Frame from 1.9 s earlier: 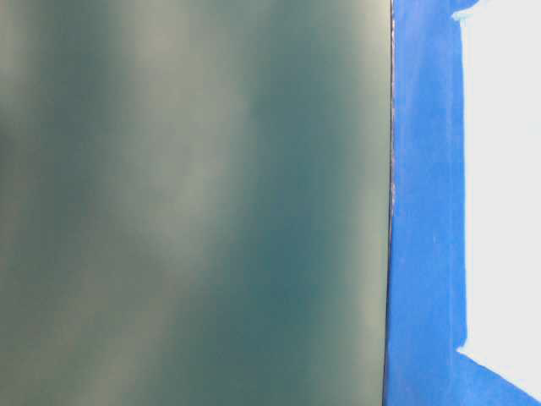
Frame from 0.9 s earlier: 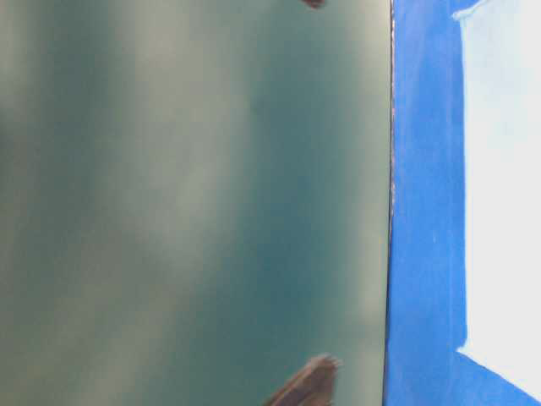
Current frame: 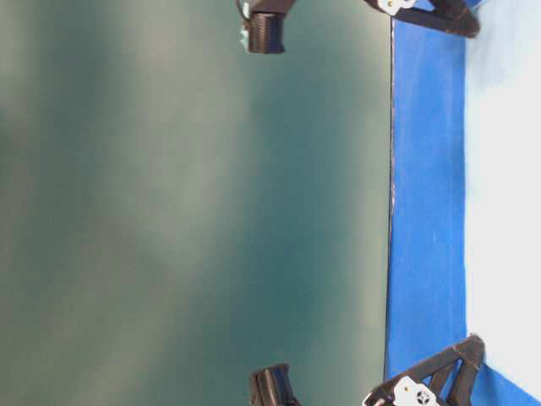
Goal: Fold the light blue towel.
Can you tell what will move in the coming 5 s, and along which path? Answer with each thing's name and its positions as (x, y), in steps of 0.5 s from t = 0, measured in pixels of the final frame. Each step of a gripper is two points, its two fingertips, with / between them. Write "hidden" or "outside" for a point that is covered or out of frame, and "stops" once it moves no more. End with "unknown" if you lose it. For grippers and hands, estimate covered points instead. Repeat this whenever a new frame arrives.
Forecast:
light blue towel: (516, 190) (516, 190) (498, 190) (491, 187) (518, 193) hidden hidden hidden hidden hidden hidden
left gripper: (473, 337)/(482, 343) (466, 339)/(473, 344) (424, 341)/(431, 347) (422, 350)/(429, 357) outside outside outside outside (496, 376)/(506, 389) (524, 366)/(532, 378) outside
right gripper: (472, 36)/(478, 30) (469, 35)/(474, 29) (421, 38)/(426, 32) (407, 40)/(413, 34) outside outside outside outside outside outside outside

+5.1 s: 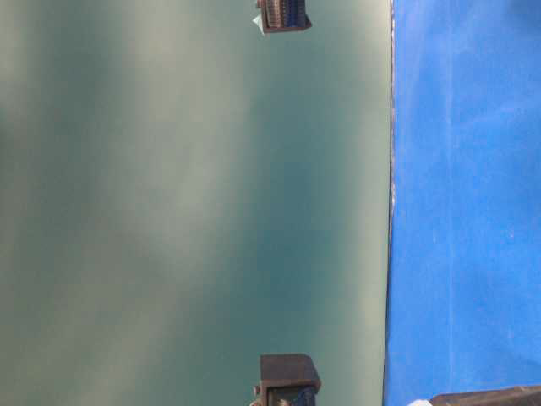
light blue towel: hidden hidden (490, 203) (469, 181) (441, 153) (421, 123) (432, 81) (440, 55) hidden (507, 131) (506, 134)
left gripper: outside outside (433, 400)/(443, 404) (397, 336)/(408, 343) (352, 253)/(364, 264) (319, 167)/(332, 181) (335, 67)/(350, 81) (345, 7)/(360, 20) outside outside outside
right gripper: outside outside outside outside outside (292, 87)/(298, 80) (288, 121)/(294, 115) (286, 142)/(292, 135) outside (382, 177)/(389, 171) (374, 189)/(381, 182)

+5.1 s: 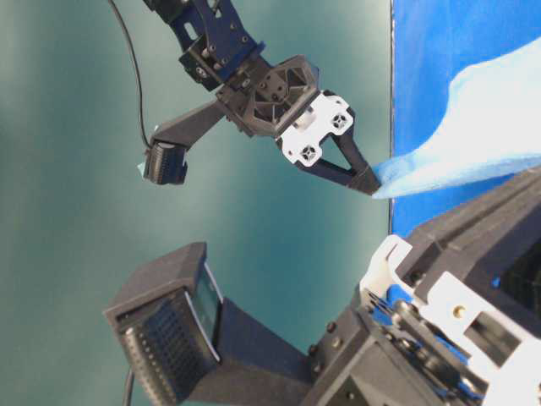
light blue towel: (506, 135) (507, 142) (506, 156) (506, 156) (506, 156) (506, 156) (506, 156) (505, 156) (504, 157) (495, 157) (471, 153)
left gripper: outside (539, 179)/(539, 233) (426, 224)/(489, 277) (257, 350)/(285, 367) outside outside (357, 271)/(365, 277) (450, 223)/(459, 229) (452, 220)/(459, 224) (431, 222)/(437, 226) (380, 217)/(387, 221)
right gripper: (372, 193)/(379, 186) (388, 191)/(395, 184) (351, 177)/(358, 170) (270, 70)/(278, 61) (245, 18)/(253, 12) (258, 5)/(263, 3) (375, 73)/(382, 67) (457, 106)/(463, 100) (456, 112)/(462, 106) (439, 107)/(445, 101) (383, 101)/(389, 95)

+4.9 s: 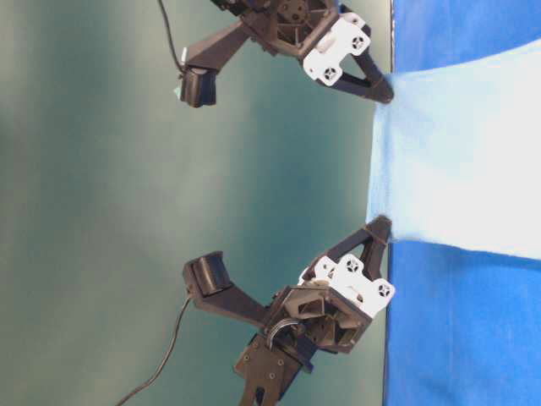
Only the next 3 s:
light blue towel: (473, 154) (463, 149) (480, 144) (501, 145) (521, 147) (527, 146) (527, 145)
left gripper: (382, 217)/(389, 222) (372, 215)/(380, 220) (439, 238)/(449, 246) (485, 254)/(490, 267) (530, 269)/(531, 287) (507, 274)/(535, 296) (393, 330)/(419, 347)
right gripper: (386, 102)/(392, 96) (369, 96)/(375, 91) (408, 66)/(416, 59) (467, 52)/(472, 44) (527, 37)/(528, 29) (539, 33)/(539, 21) outside

